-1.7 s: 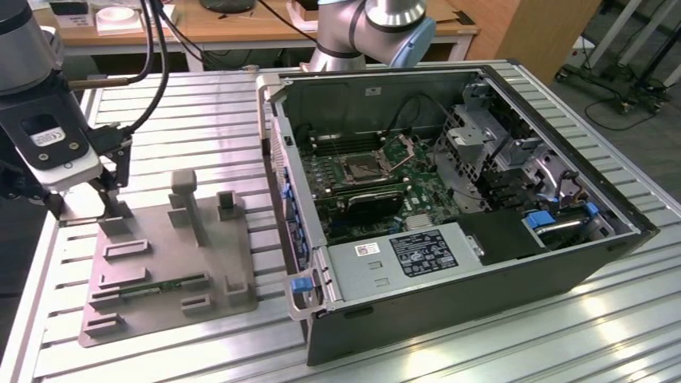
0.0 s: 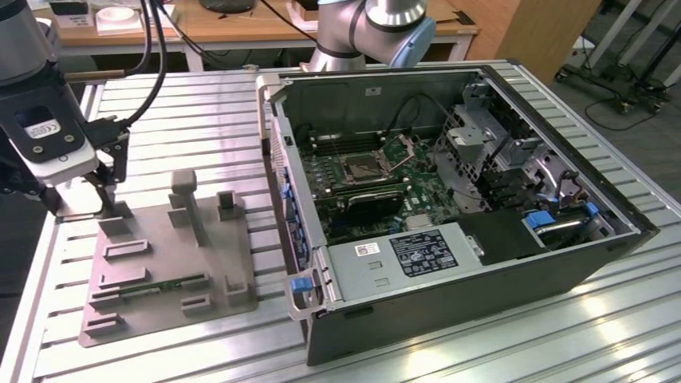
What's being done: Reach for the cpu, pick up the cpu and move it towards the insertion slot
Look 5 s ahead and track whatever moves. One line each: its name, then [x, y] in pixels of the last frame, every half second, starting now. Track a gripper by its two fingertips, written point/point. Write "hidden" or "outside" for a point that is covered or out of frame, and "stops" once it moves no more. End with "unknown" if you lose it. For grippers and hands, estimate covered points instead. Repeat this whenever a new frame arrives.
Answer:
square silver CPU chip: [80, 201] [79, 199] [78, 198] [77, 196] [76, 195] [75, 193] [73, 191] [71, 189] [70, 187] stops
black two-finger gripper: [54, 210]/[111, 203] [53, 208]/[110, 202] [51, 206]/[109, 200] [49, 205]/[108, 198] [48, 203]/[107, 197] [47, 201]/[105, 195] [45, 199]/[104, 193] [43, 197]/[102, 191] [41, 195]/[101, 189] [39, 194]/[99, 187] [37, 192]/[98, 185]

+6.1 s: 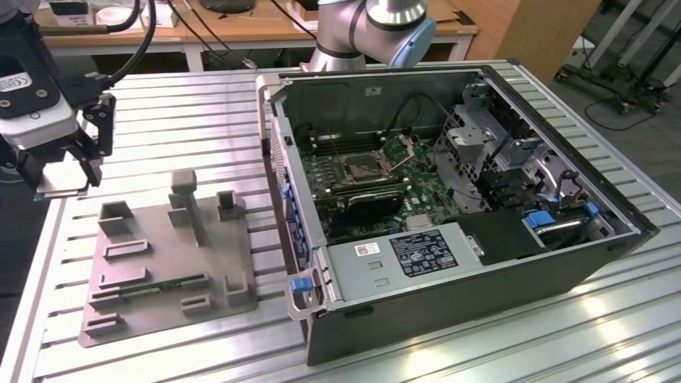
square silver CPU chip: [63, 179] [62, 178] [61, 177] [59, 175] [57, 173] [55, 171] [53, 167] [50, 163] [46, 160] [44, 157] [42, 154]
black two-finger gripper: [33, 187]/[95, 181] [33, 187]/[94, 181] [31, 185]/[93, 179] [29, 184]/[91, 177] [27, 181]/[90, 175] [24, 179]/[88, 173] [21, 175]/[86, 169] [18, 172]/[84, 165] [14, 169]/[82, 162] [11, 166]/[79, 159] [8, 163]/[77, 156]

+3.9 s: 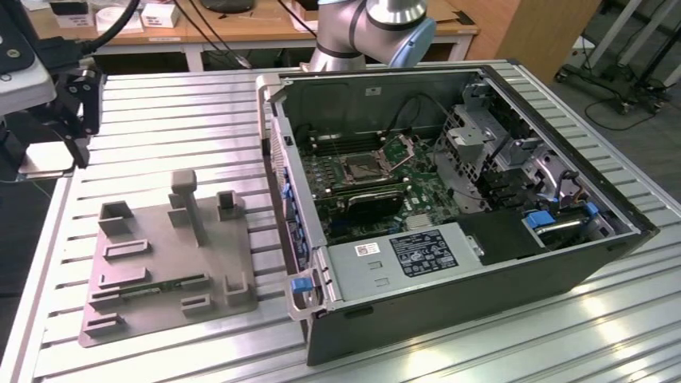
square silver CPU chip: [47, 161] [44, 158] [42, 155] [40, 152] [37, 149] [35, 145] [33, 141] [31, 138] [30, 136] stops
black two-finger gripper: [15, 169]/[82, 163] [12, 167]/[80, 160] [8, 164]/[78, 157] [5, 161]/[76, 154] [3, 158]/[74, 151] [2, 154]/[72, 147] [1, 151]/[70, 144] [0, 148]/[68, 141] stops

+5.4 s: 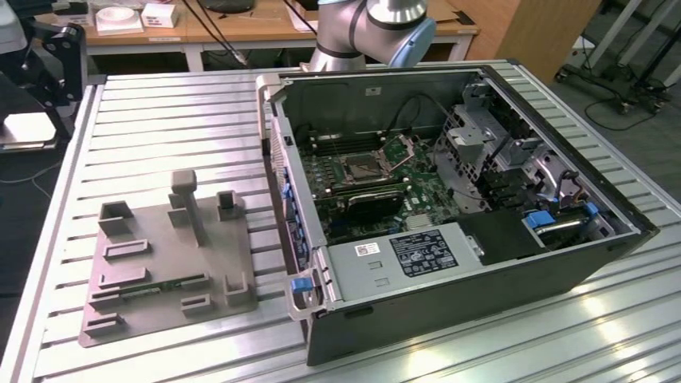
square silver CPU chip: [27, 132] [29, 132] [31, 131] [34, 131] [36, 131] [39, 131] [41, 131] [44, 130] [46, 130] stops
black two-finger gripper: [0, 141]/[65, 135] [0, 141]/[68, 135] [0, 141]/[70, 135] [0, 141]/[73, 134] [1, 140]/[76, 134] [3, 140]/[78, 134] [5, 140]/[80, 134] [7, 140]/[82, 134] [10, 139]/[85, 133] stops

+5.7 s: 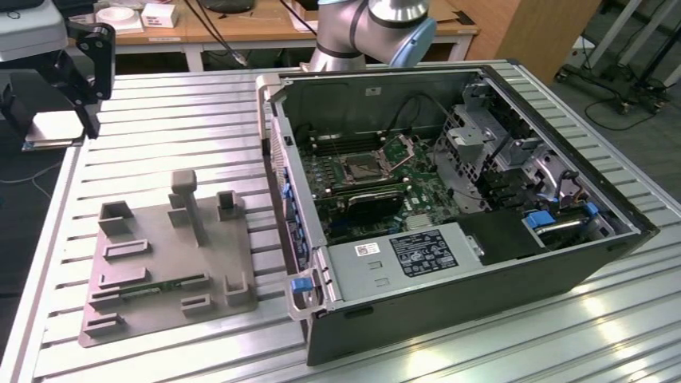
square silver CPU chip: [54, 130] [57, 130] [60, 130] [62, 130] [65, 129] [67, 129] [70, 129] [72, 129] [74, 128] stops
black two-finger gripper: [19, 139]/[93, 133] [22, 139]/[95, 133] [24, 138]/[97, 132] [27, 138]/[99, 132] [30, 138]/[101, 131] [32, 138]/[104, 131] [35, 137]/[106, 131] [37, 137]/[108, 131] [40, 137]/[110, 131] stops

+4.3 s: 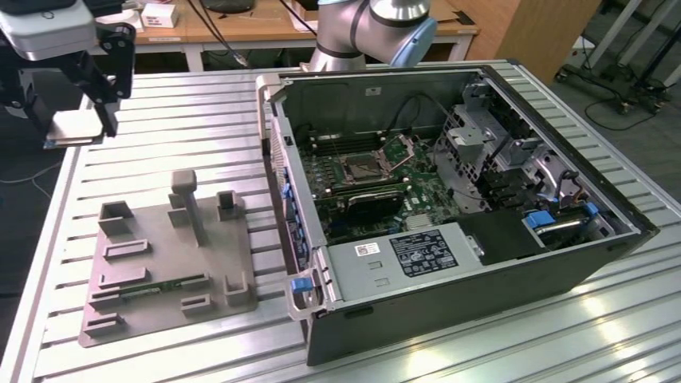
square silver CPU chip: [76, 128] [78, 128] [80, 128] [82, 127] [85, 127] [87, 127] [90, 127] [92, 127] stops
black two-finger gripper: [41, 136]/[112, 131] [44, 136]/[114, 131] [47, 136]/[115, 130] [49, 136]/[117, 130] [52, 135]/[119, 130] [54, 135]/[121, 129] [57, 135]/[124, 129] [59, 135]/[126, 129] [61, 135]/[128, 129] stops

